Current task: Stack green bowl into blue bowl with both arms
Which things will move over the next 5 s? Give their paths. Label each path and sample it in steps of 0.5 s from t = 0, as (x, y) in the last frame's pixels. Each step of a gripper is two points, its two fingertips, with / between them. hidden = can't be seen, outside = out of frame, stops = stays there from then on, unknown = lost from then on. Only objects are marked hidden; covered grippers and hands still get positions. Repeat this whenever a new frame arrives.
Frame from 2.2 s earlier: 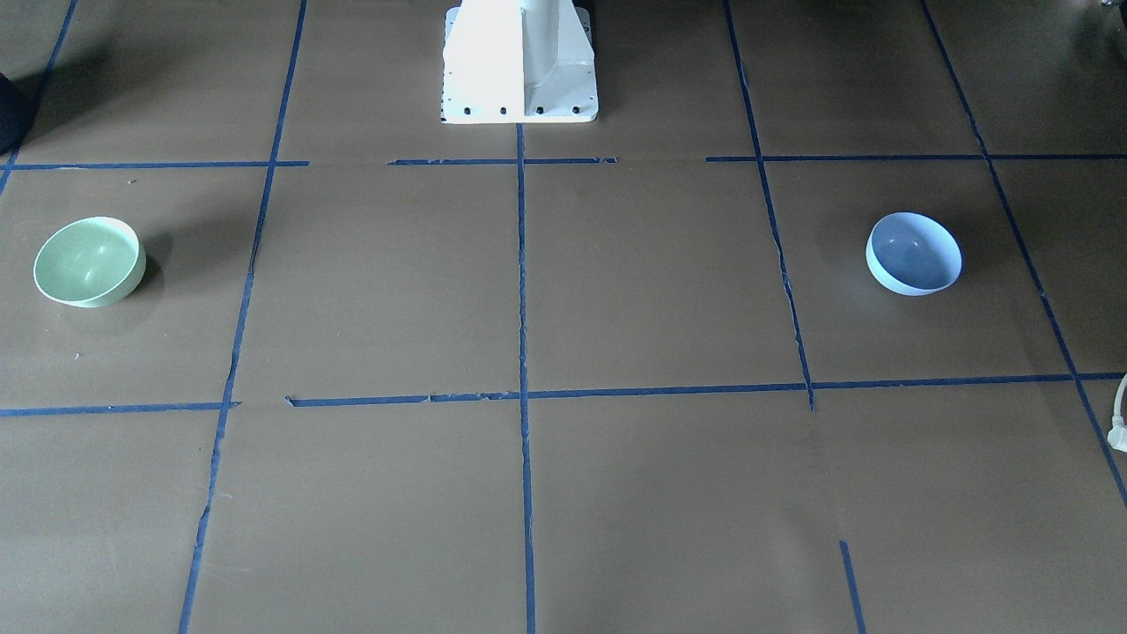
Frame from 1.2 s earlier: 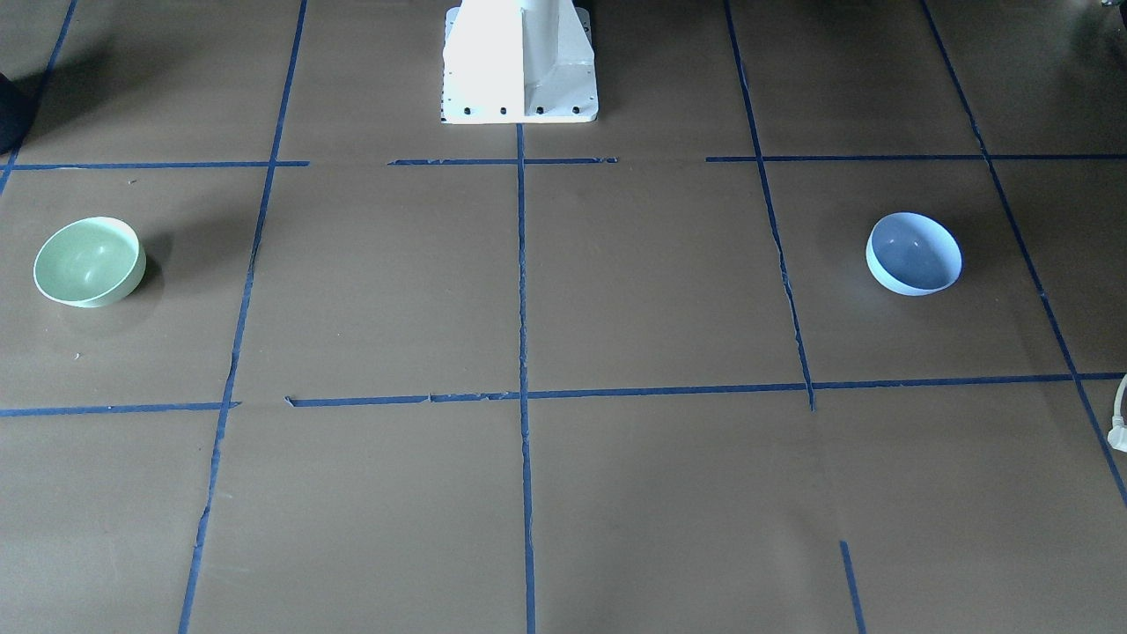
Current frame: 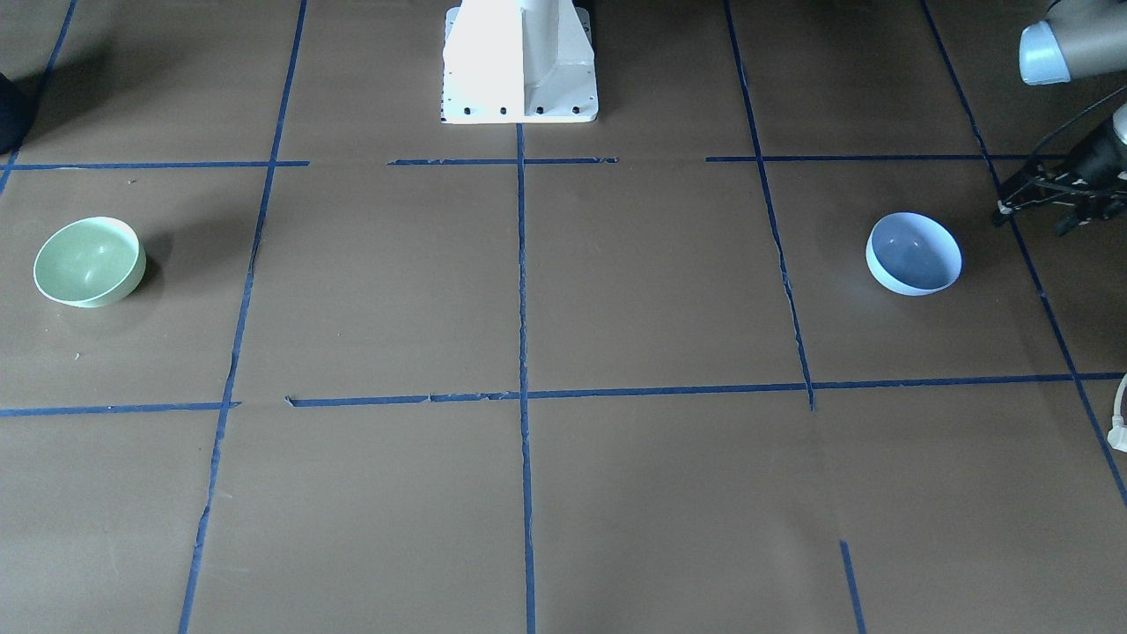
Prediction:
blue bowl: (914, 254) (916, 254) (917, 254) (819, 251) (696, 248) (602, 248) (563, 254) (525, 260) stops
robot's left gripper: (1015, 237)/(961, 233) (980, 249)/(933, 251) (949, 265)/(937, 266) (916, 256)/(914, 257) (780, 254)/(778, 254) (594, 245)/(591, 246) (558, 258)/(555, 258) (588, 254)/(555, 258) (792, 221)/(725, 214) (1102, 208)/(1029, 193) outside
robot's right gripper: outside outside outside outside outside outside outside outside outside outside (10, 245)/outside

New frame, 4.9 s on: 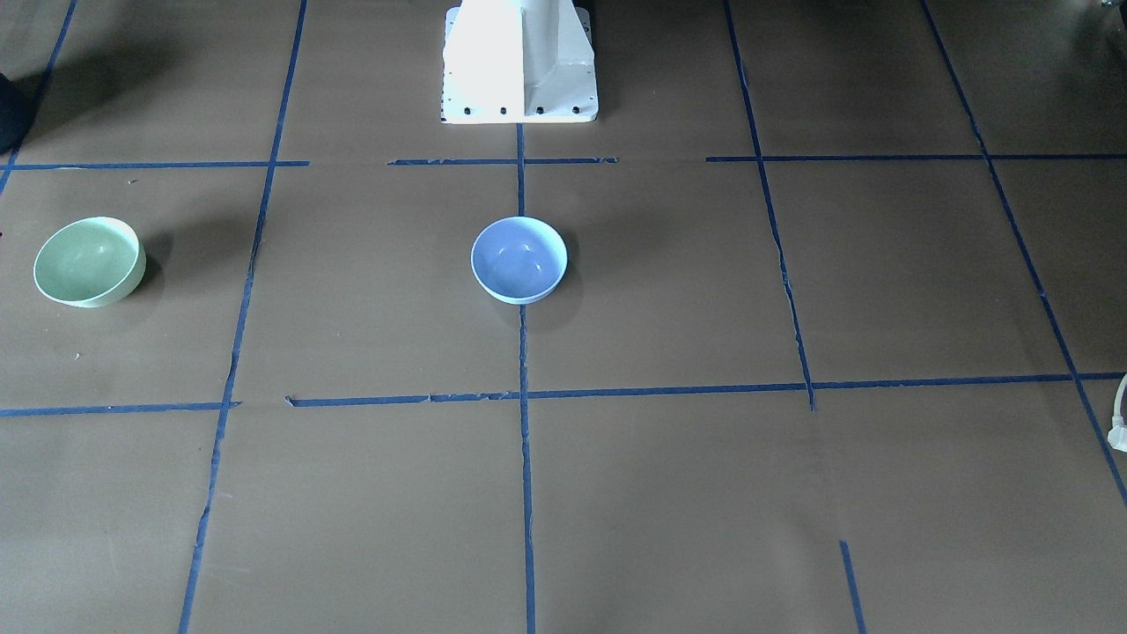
green bowl: (90, 262) (90, 262) (90, 262) (90, 262) (237, 253) (384, 247) (491, 245) (520, 249) stops
robot's right gripper: (3, 244)/outside (45, 264)/outside (71, 270)/(26, 276) (64, 270)/(61, 271) (182, 261)/(179, 261) (415, 230)/(412, 230) (485, 233)/(482, 232) (481, 244)/(477, 243) (449, 248)/(402, 241) (254, 275)/(178, 277) outside

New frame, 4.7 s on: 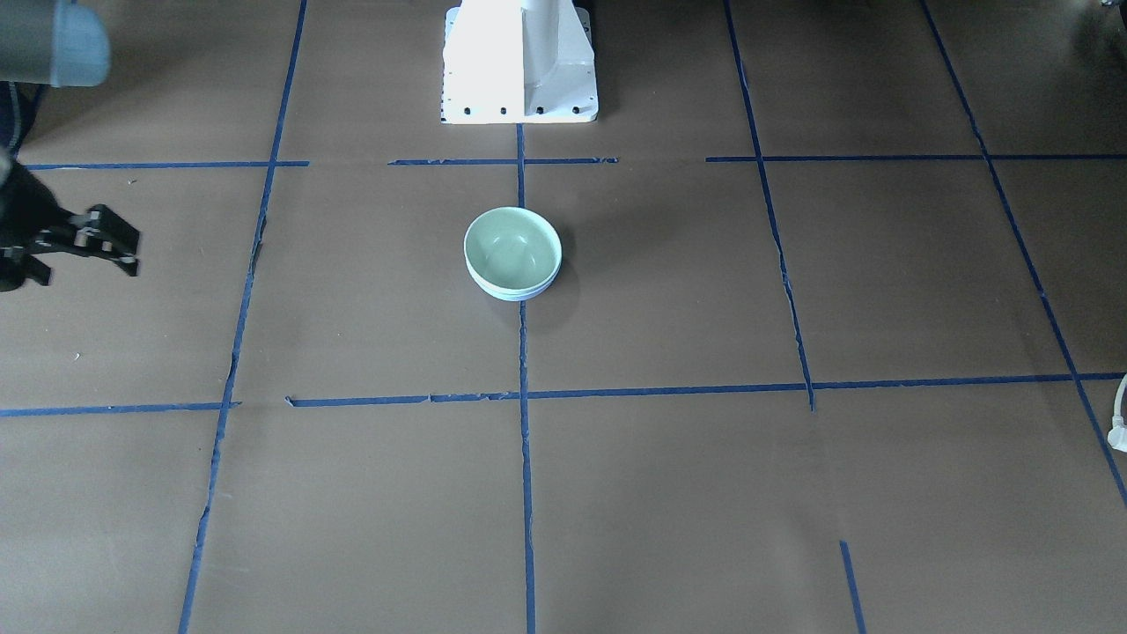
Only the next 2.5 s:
robot's right gripper: (142, 271)/(61, 280) outside outside stops

